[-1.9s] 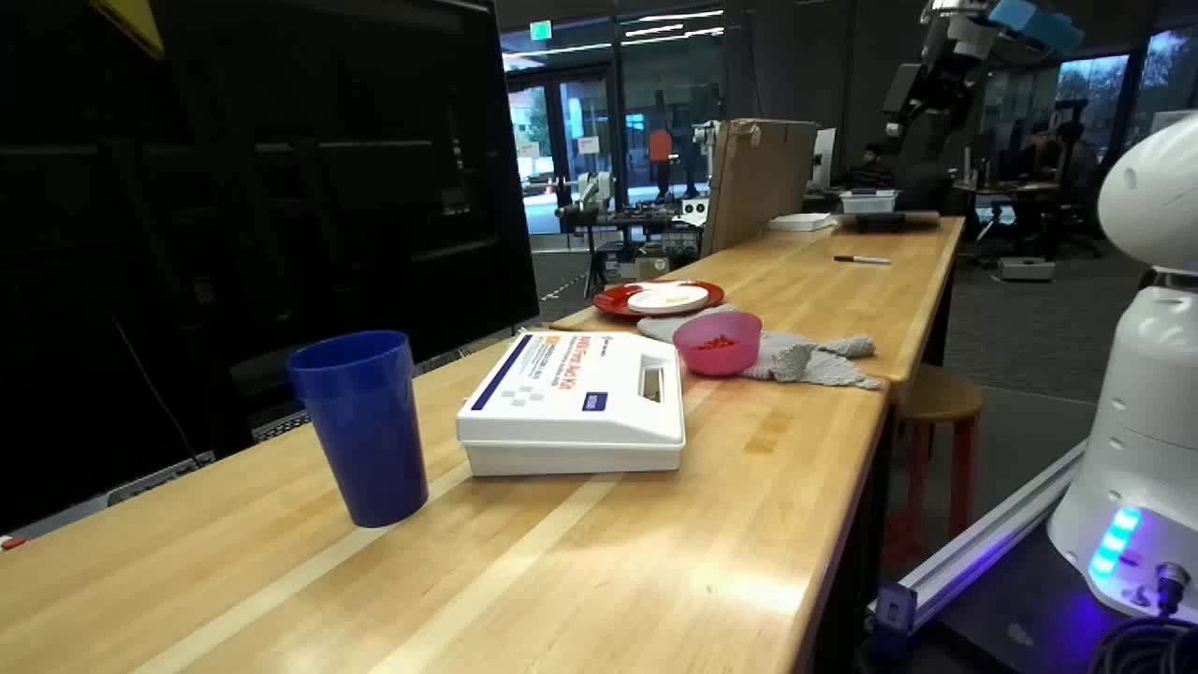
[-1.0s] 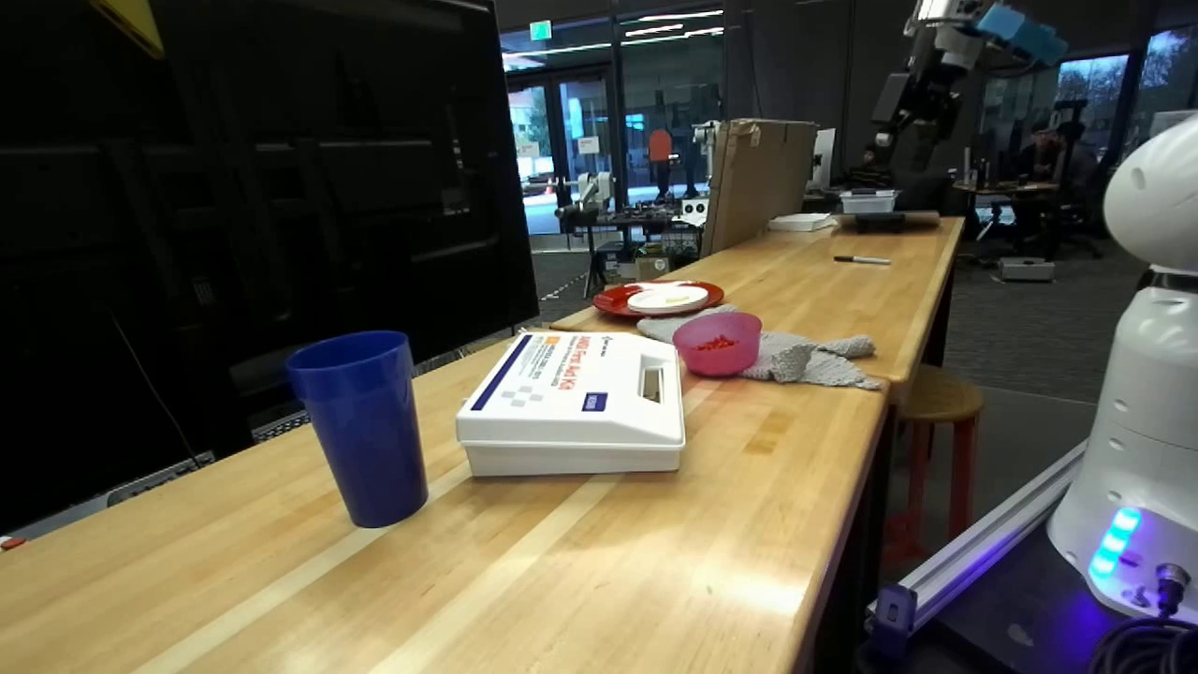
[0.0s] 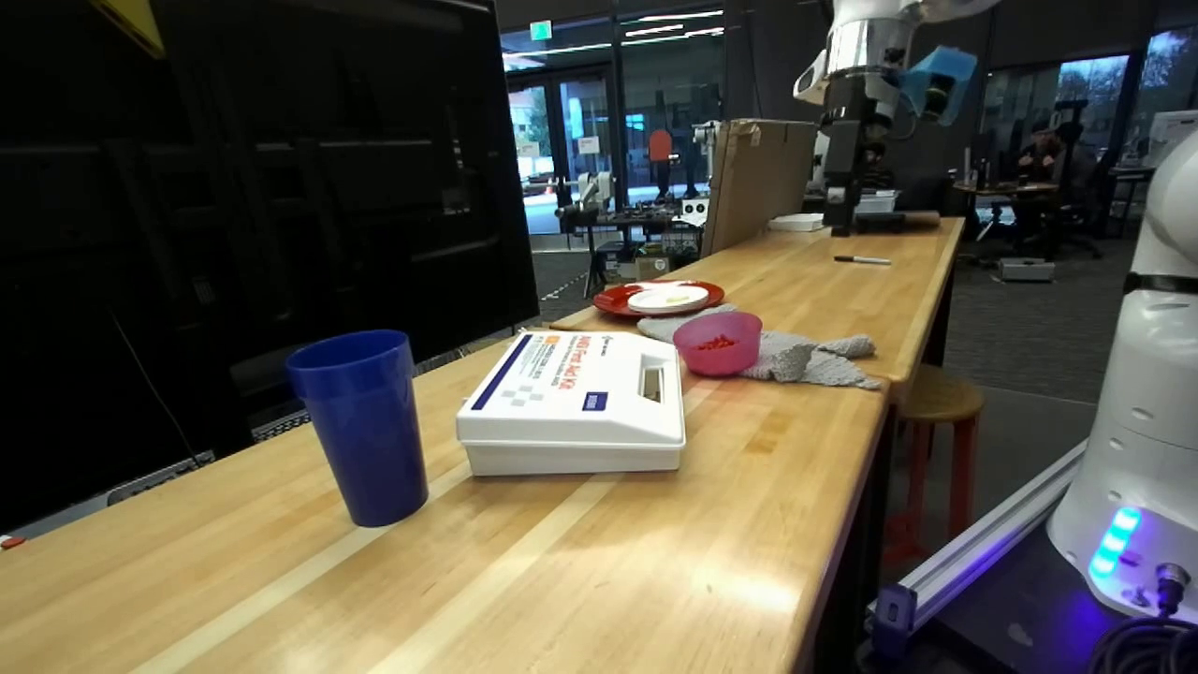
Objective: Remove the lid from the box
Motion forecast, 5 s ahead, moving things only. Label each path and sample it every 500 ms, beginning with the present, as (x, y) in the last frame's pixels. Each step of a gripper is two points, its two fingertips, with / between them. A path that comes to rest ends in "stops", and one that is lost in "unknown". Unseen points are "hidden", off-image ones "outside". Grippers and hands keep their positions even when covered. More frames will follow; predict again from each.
gripper: (839, 238)/(832, 229) (834, 256)/(856, 239) (833, 255)/(865, 241) (793, 265)/(853, 257) (731, 291)/(808, 289) (675, 322)/(762, 321) (676, 337)/(767, 332) (678, 341)/(768, 336) (682, 354)/(773, 347) (676, 360)/(766, 353) (658, 368)/(741, 364)

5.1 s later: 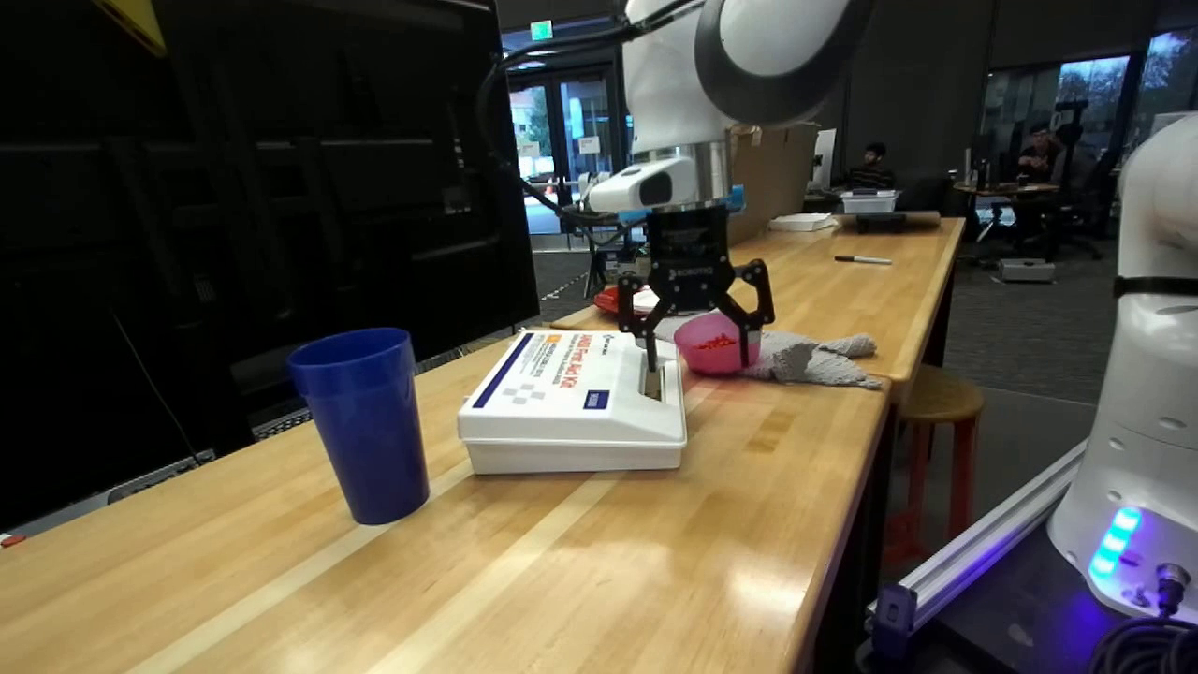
white first aid kit lid: (575, 386) (575, 386) (586, 386) (583, 386) (576, 388) (563, 394) (571, 386) (584, 340) (601, 292) (648, 245) (696, 237)
gripper: (657, 370)/(740, 366) (657, 388)/(733, 384) (668, 392)/(697, 392) (673, 392)/(691, 392) (665, 393)/(685, 393) (653, 395)/(673, 395) (661, 397)/(681, 395) (648, 357)/(667, 356) (675, 301)/(691, 301) (705, 258)/(718, 260) (743, 252)/(755, 255)

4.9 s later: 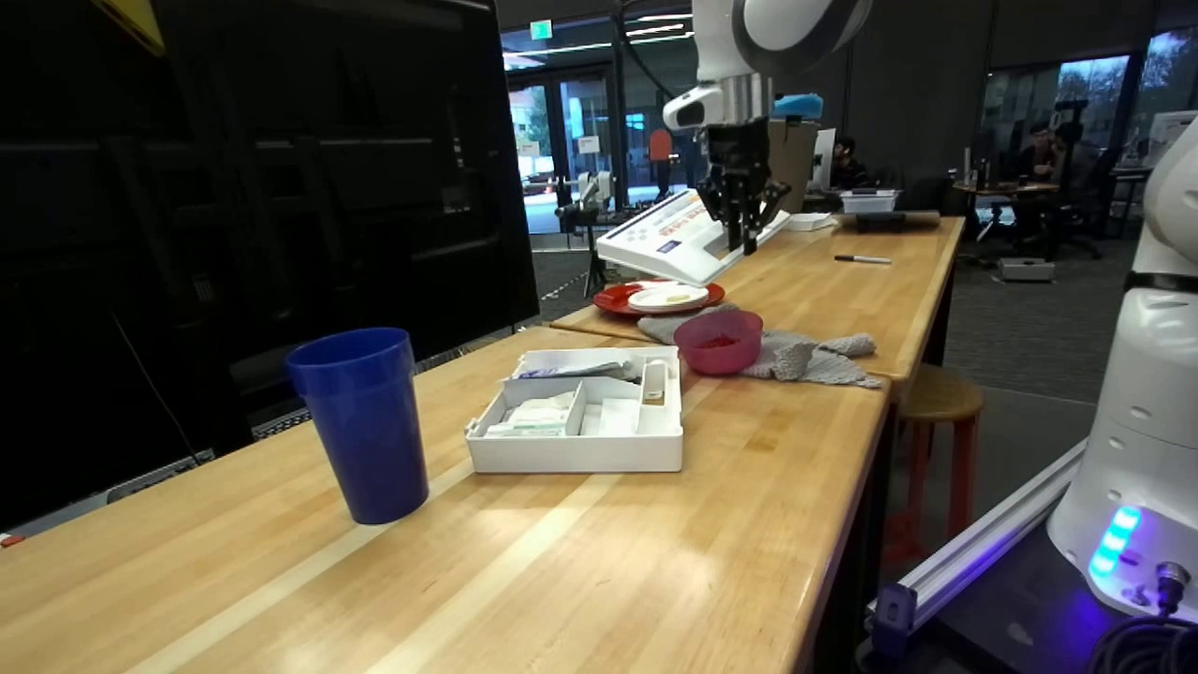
white first aid kit lid: (689, 236) (736, 247) (757, 265) (753, 277) (758, 241) (771, 214) (813, 229) (835, 257) (849, 285) (854, 311) (855, 311)
gripper: (737, 253)/(749, 255) (781, 265)/(793, 267) (795, 274)/(807, 276) (794, 302)/(806, 304) (781, 280)/(792, 282) (793, 226)/(800, 229) (822, 251)/(828, 254) (842, 278)/(848, 280) (860, 298)/(865, 301) (862, 309)/(875, 314) (842, 290)/(873, 300)

